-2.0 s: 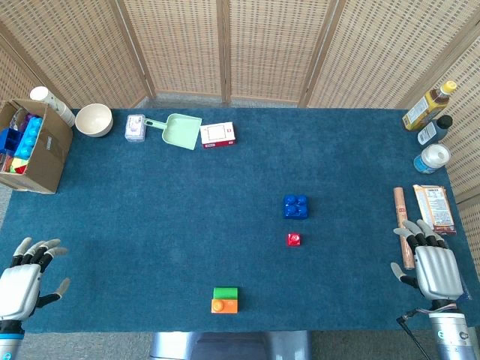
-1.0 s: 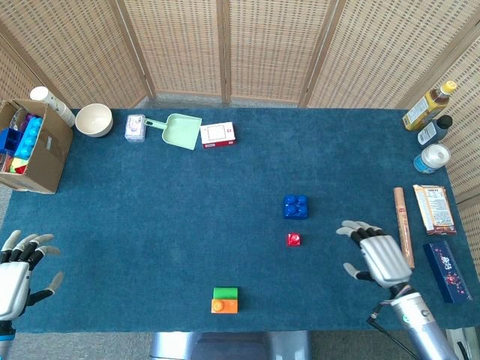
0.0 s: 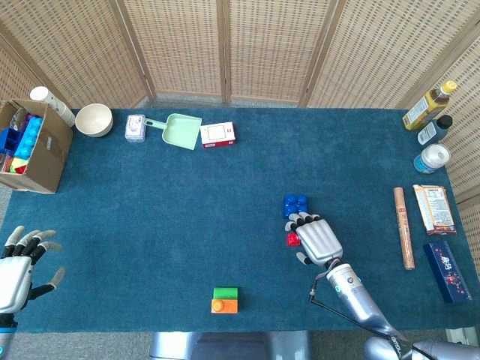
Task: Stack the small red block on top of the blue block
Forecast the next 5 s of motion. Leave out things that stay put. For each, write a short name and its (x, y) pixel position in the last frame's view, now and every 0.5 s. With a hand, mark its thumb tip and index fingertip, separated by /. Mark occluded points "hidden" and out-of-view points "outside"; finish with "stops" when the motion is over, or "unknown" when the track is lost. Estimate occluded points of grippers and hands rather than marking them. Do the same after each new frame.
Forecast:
small red block: (293, 239) (293, 239) (293, 239) (293, 239) (293, 242) (297, 245) (293, 239) (281, 224) (276, 210) (283, 204) (288, 202)
right robot hand: (298, 254)/(287, 229) (296, 253)/(285, 229) (295, 252)/(286, 229) (295, 250)/(288, 232) (295, 249)/(290, 235) (299, 251)/(293, 237) (294, 246)/(290, 231) (283, 232)/(278, 217) (277, 218)/(274, 203) (284, 213)/(280, 198) (290, 211)/(285, 196)

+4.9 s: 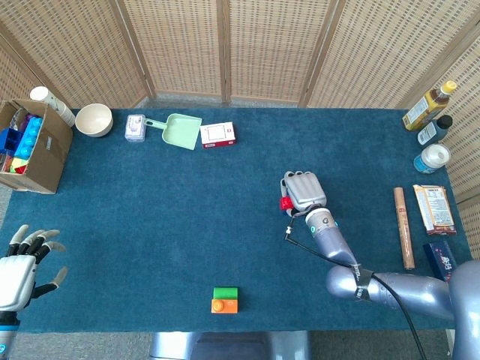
right robot hand: (289, 211)/(284, 196) (294, 210)/(290, 196) (298, 210)/(293, 196) (298, 211)/(293, 197) (297, 211)/(292, 197) (297, 211)/(292, 197) (297, 212)/(293, 197) (296, 212)/(293, 197) (294, 213)/(291, 194) (291, 211)/(287, 178) (304, 204)/(304, 169)

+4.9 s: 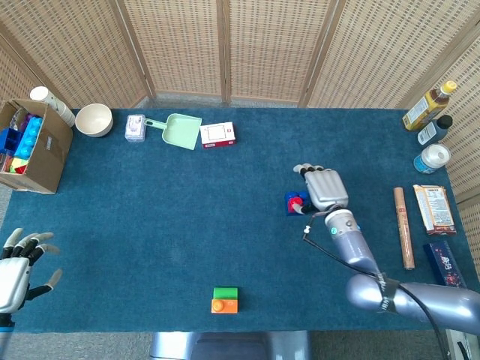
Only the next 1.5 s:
left robot hand: (60, 270)/(59, 250) (59, 272)/(59, 251) (61, 275)/(61, 256) (64, 284)/(63, 265)
right robot hand: (294, 205)/(294, 169) (343, 197)/(346, 169) (404, 236)/(410, 212) (423, 262)/(430, 241)

